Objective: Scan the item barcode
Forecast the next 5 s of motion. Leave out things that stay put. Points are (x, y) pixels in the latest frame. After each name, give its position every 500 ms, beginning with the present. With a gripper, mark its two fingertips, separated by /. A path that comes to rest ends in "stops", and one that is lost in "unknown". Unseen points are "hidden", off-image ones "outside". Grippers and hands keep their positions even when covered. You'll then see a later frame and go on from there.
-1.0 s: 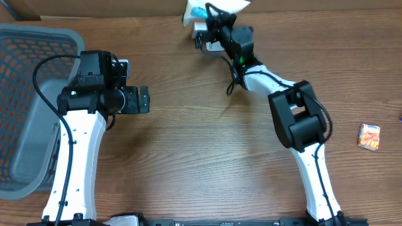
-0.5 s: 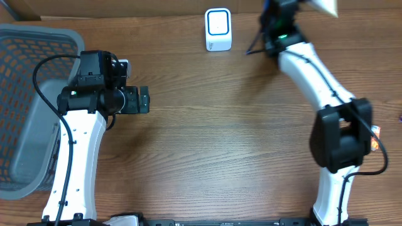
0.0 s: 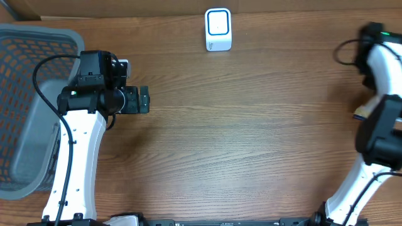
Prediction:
white snack bag with blue trim: (383, 105) (381, 119) (381, 124) stops
robot's left gripper: (114, 102)/(146, 100) (108, 85)/(141, 84) (76, 19)/(118, 22) (5, 55)/(74, 58) (19, 164)/(95, 153) (50, 196)/(127, 196) outside/(129, 225) (52, 209)/(129, 204) (88, 133)/(140, 141) (108, 124)/(146, 128) (113, 130)/(147, 132)
robot's right gripper: (399, 91)/(401, 91) (385, 112)/outside outside (390, 25)/outside (392, 114)/outside outside (343, 142)/(390, 127) (310, 122)/(342, 118) (304, 126)/(333, 126) stops

